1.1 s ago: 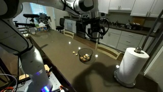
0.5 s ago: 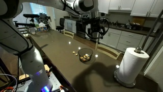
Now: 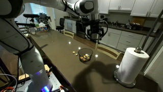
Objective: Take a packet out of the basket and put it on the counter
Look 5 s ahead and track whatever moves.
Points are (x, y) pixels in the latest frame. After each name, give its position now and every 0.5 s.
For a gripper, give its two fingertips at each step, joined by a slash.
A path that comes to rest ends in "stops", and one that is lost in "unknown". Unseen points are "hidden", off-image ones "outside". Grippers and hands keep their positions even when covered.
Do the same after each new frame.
gripper: (101, 40)/(92, 40) (96, 44)/(88, 42) (91, 47)/(84, 45) (90, 53)/(83, 50) (89, 56)/(83, 53) (87, 58)/(82, 54) (86, 59)/(80, 56) (84, 60)/(80, 57) (82, 60)/(81, 59) (82, 58)/(82, 58) (82, 57)/(82, 57)

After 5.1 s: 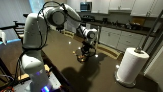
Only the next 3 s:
small gold packet: (83, 55) (82, 51) (79, 47) (75, 47) (73, 48) (73, 56) (71, 62)
gripper: (82, 56)/(82, 56) (83, 52)/(82, 51) (80, 47)/(79, 47) (74, 47)/(74, 47) (73, 48)/(73, 48) (74, 49)/(73, 48) (76, 49)/(71, 48)

